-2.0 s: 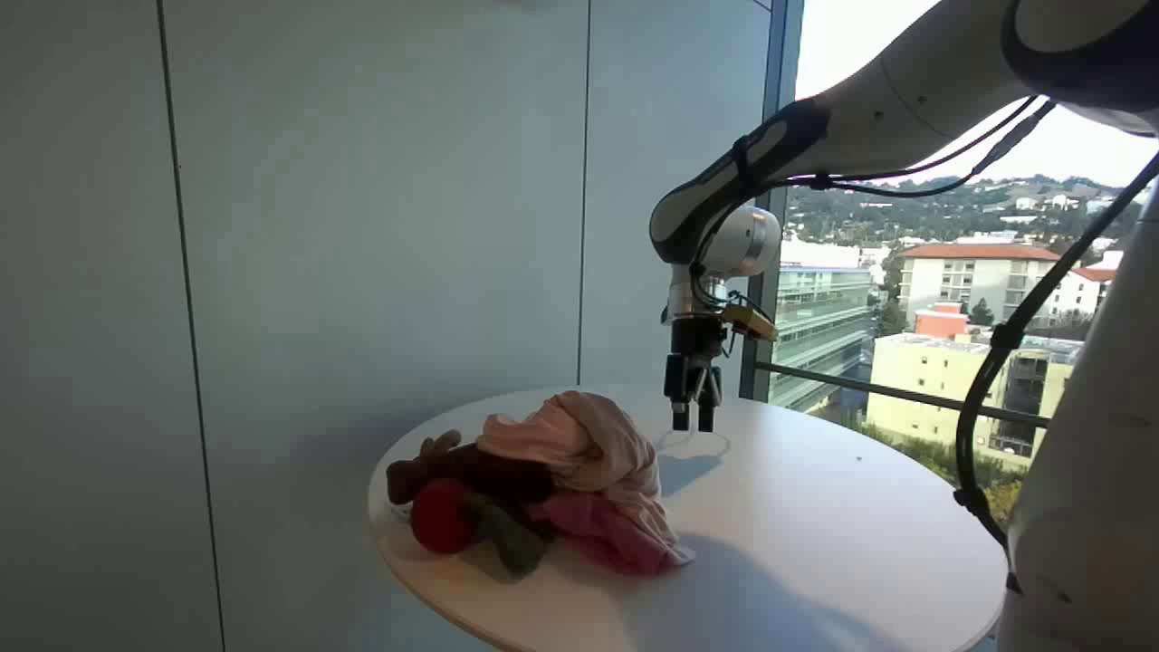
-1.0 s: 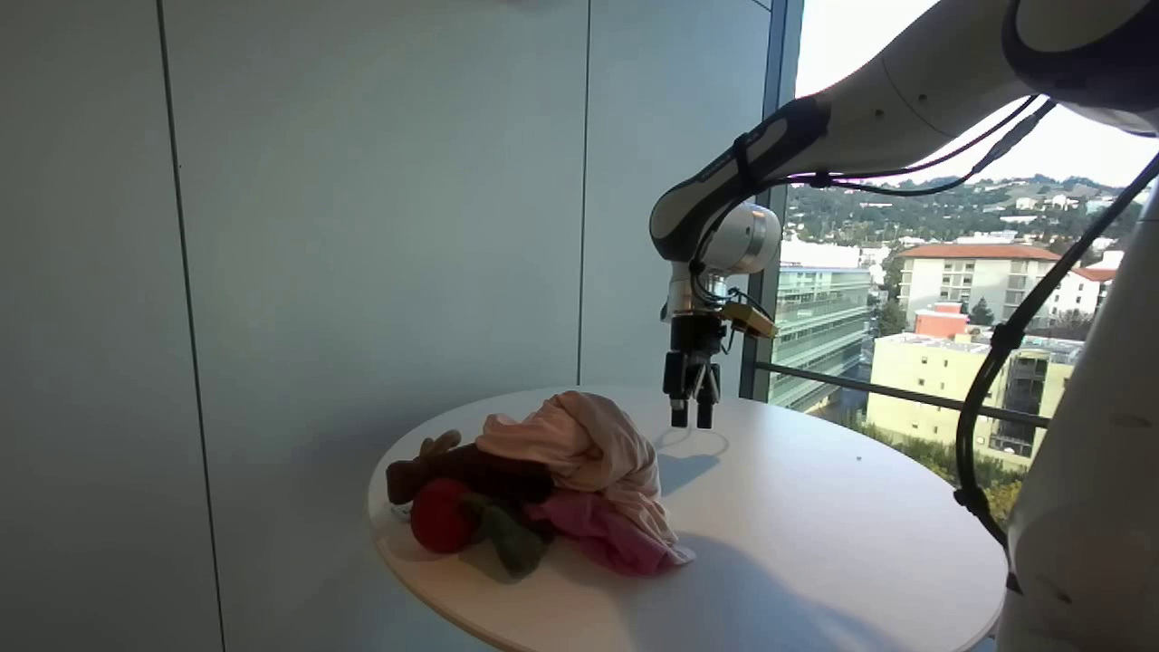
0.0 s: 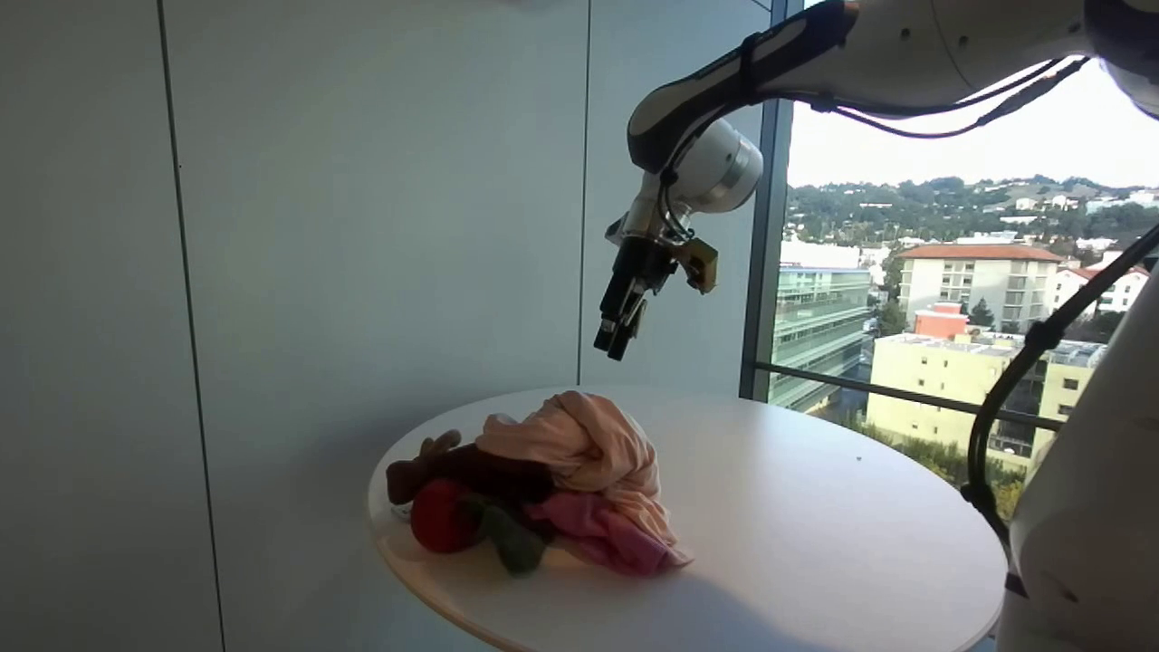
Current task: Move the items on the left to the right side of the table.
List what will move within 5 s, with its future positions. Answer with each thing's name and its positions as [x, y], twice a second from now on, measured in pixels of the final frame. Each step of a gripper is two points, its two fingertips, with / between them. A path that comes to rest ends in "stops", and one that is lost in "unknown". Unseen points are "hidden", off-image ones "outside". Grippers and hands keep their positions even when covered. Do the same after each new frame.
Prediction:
peach cloth: [590, 458] [590, 458] [589, 461] [593, 419] [611, 364] [656, 383] [688, 411] stops
gripper: [615, 359]/[603, 351] [604, 424]/[605, 426] [579, 450]/[577, 459] [575, 393]/[574, 395] [610, 311]/[607, 313] [659, 333]/[657, 336] [725, 391]/[717, 400] [703, 338]/[676, 356] [655, 302]/[626, 311] [596, 303]/[572, 305] [561, 340]/[547, 335]

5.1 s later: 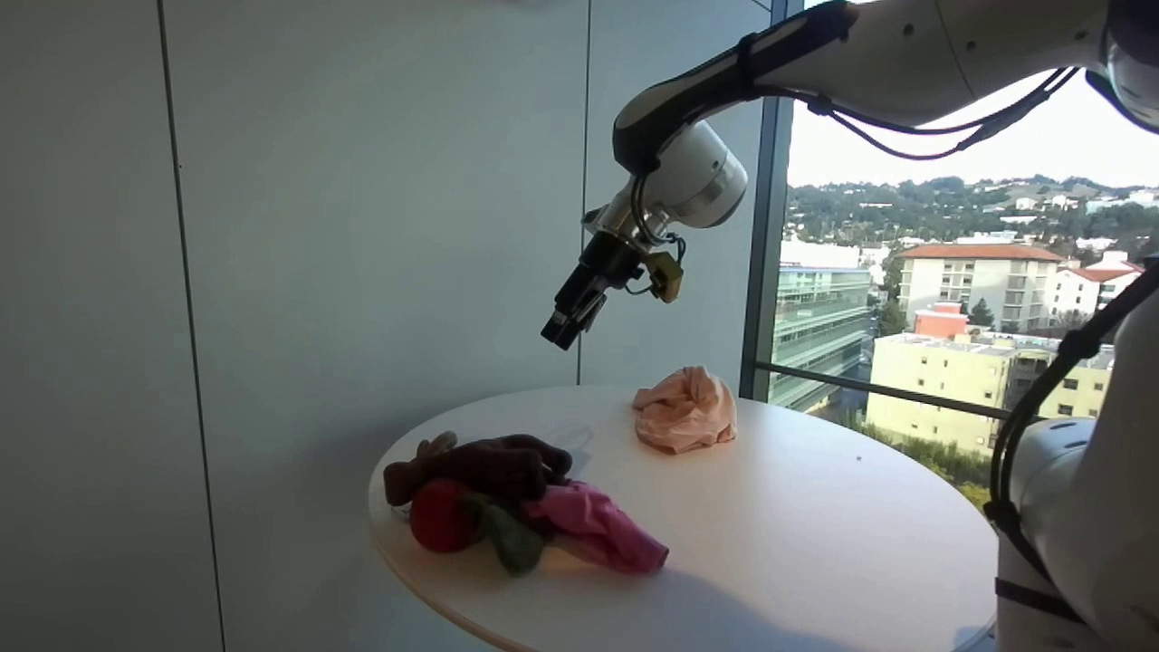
brown plush moose: [478, 469] [478, 469] [480, 469] [492, 470] [505, 471] [572, 423] [638, 374] [686, 347] [698, 361] [709, 375] [715, 384]
pink cloth: [594, 527] [594, 527] [594, 527] [595, 525] [596, 523] [585, 512] [574, 500] [567, 493] stops
gripper: [561, 348]/[549, 342] [568, 424]/[577, 424] [517, 445]/[518, 457] [495, 435]/[489, 465] [526, 466]/[525, 475] [550, 374]/[547, 377] [650, 315]/[646, 317] [715, 366]/[711, 369] [706, 334]/[684, 347] [657, 257]/[623, 265] [598, 264]/[564, 262]

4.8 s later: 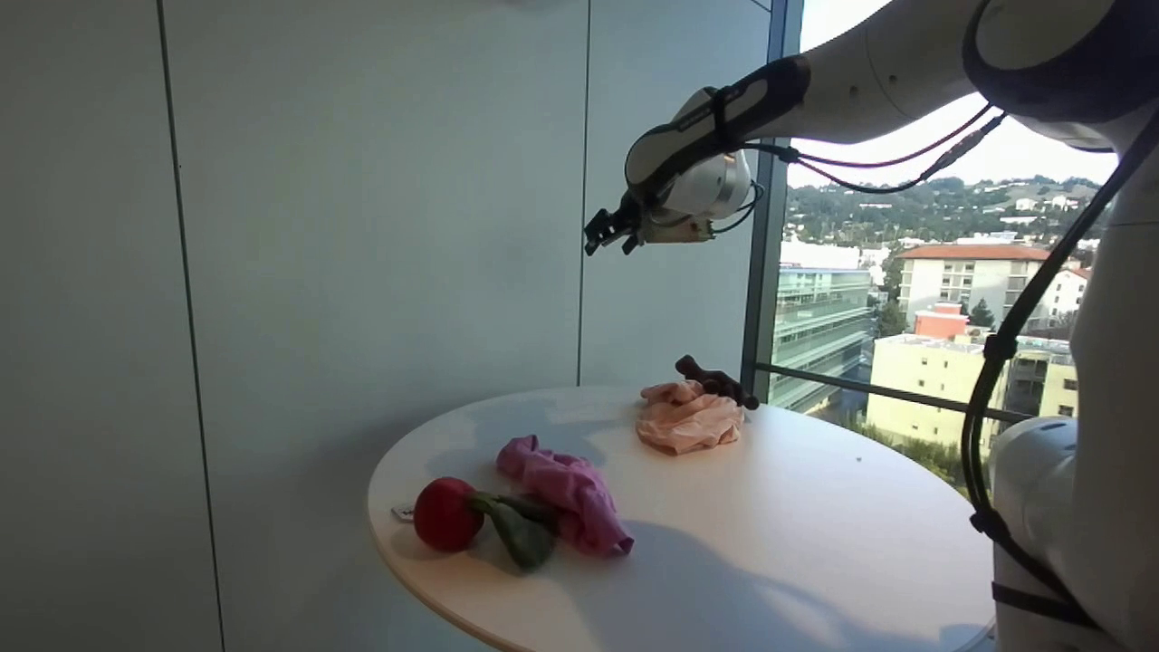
pink cloth: [567, 493] [567, 493] [567, 493] [567, 493] [566, 492] [560, 489] [548, 486] [540, 421] [635, 359] [664, 360] [682, 371]
gripper: [622, 249]/[588, 251] [570, 307]/[538, 304] [579, 383]/[558, 375] [620, 433]/[615, 441] [596, 464]/[594, 483] [566, 482]/[559, 507] [553, 491]/[550, 501] [562, 389]/[560, 391] [649, 311]/[647, 312] [725, 339]/[721, 340] [733, 321]/[710, 329]

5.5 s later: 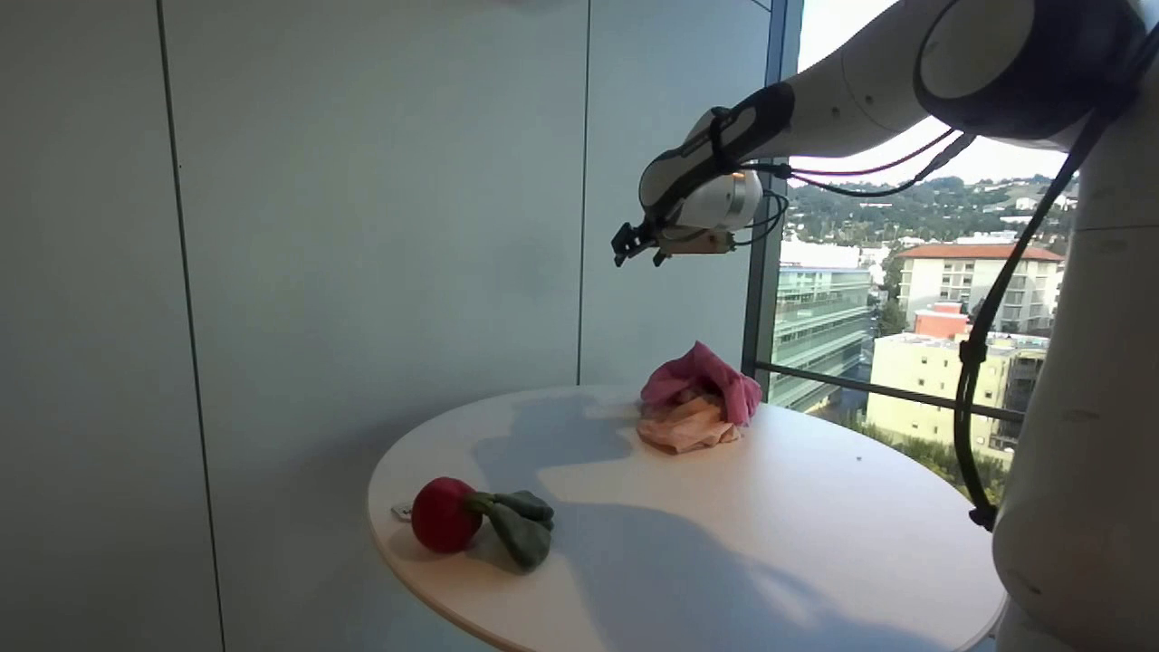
red plush radish with green leaves: [480, 522] [480, 522] [480, 522] [480, 522] [480, 522] [480, 522] [475, 512] [527, 420] [647, 354] [720, 356] [732, 377]
gripper: [654, 262]/[618, 263] [578, 274]/[545, 267] [548, 333]/[522, 324] [540, 405]/[530, 411] [504, 447]/[498, 465] [479, 477]/[463, 510] [461, 496]/[444, 524] [514, 405]/[508, 409] [633, 334]/[628, 335] [735, 346]/[726, 350] [739, 349]/[712, 356]

